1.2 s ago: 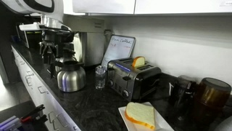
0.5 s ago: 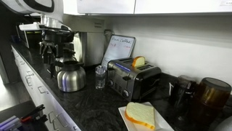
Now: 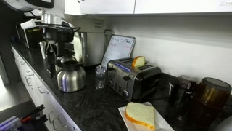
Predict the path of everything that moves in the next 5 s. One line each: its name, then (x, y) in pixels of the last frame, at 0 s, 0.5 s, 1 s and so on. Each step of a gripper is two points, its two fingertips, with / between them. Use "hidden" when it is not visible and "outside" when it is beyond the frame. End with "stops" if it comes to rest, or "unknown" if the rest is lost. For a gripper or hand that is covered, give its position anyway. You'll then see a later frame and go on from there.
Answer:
gripper: (59, 65)/(50, 62) (57, 66)/(52, 65) (57, 66)/(52, 65) (63, 63)/(59, 61) (84, 56)/(83, 53) (85, 56)/(84, 53) (85, 57)/(85, 54) (101, 67)/(98, 62) (107, 69)/(102, 63) (108, 70)/(103, 64) (114, 69)/(107, 64)

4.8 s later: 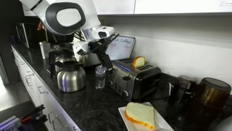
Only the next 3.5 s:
black toaster lever: (110, 69) (110, 69) (110, 69) (110, 69) (110, 69) (110, 71) (111, 74) (111, 77)
gripper: (111, 73)/(105, 67) (114, 68)/(108, 64) (115, 68)/(113, 67) (113, 66)/(113, 66) (112, 64)/(112, 64) (112, 68)/(112, 68) (112, 70)/(112, 70) (111, 73)/(111, 73)

